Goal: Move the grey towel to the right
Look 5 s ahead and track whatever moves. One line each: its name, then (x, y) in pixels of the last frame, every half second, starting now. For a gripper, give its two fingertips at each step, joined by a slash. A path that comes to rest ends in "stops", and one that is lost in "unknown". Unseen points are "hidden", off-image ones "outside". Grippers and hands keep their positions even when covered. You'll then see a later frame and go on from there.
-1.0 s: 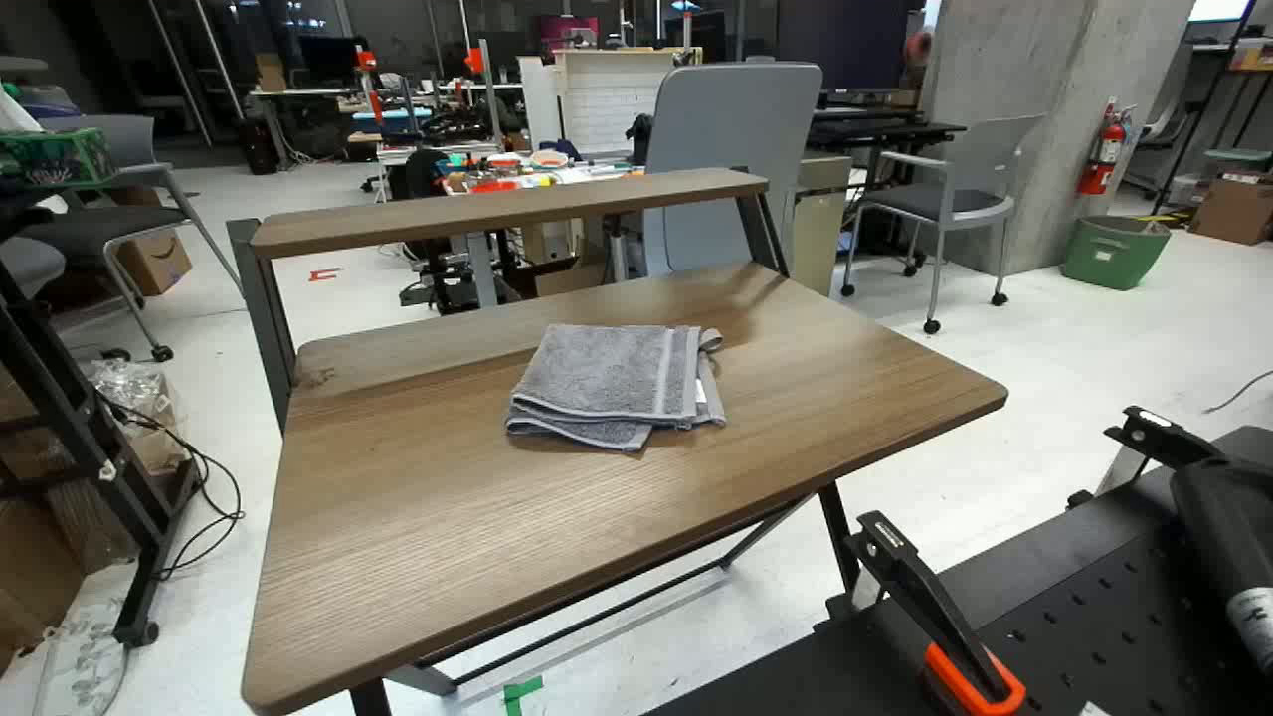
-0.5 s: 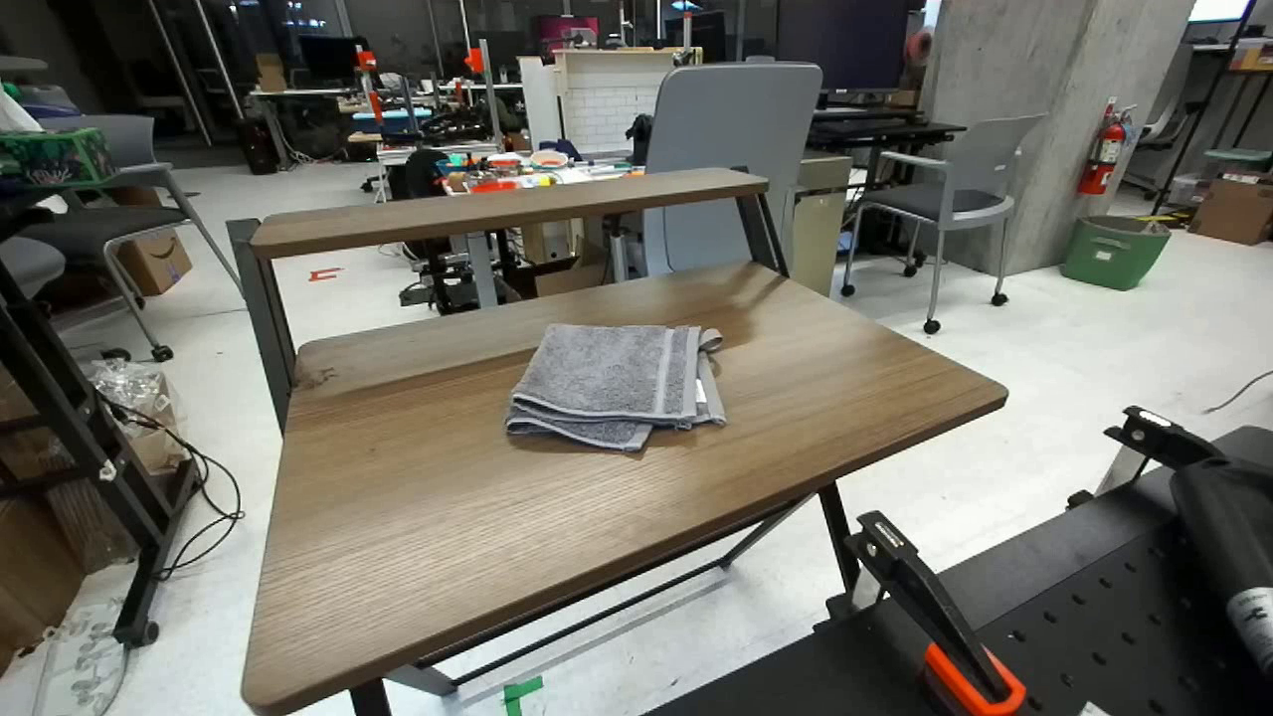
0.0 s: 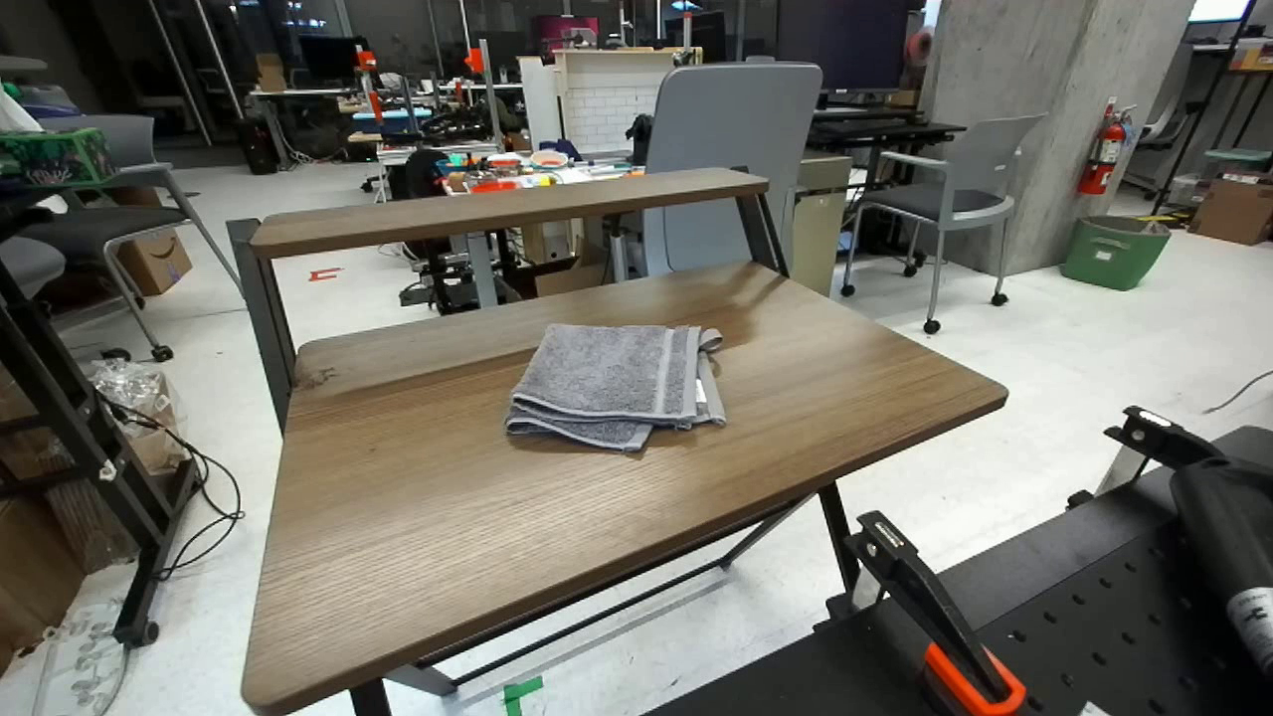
grey towel: (617, 384) (617, 384) (617, 384) (617, 384) (617, 384) (617, 384) (620, 383) (634, 379) (647, 375) (707, 373) (799, 372)
robot gripper: outside outside (919, 131)/(975, 123) (771, 187)/(839, 172) (651, 235)/(728, 215) (621, 275)/(696, 251) (611, 321)/(684, 290) (613, 353)/(681, 319) (616, 385)/(679, 348) (672, 395)/(733, 360) (763, 391)/(824, 361)

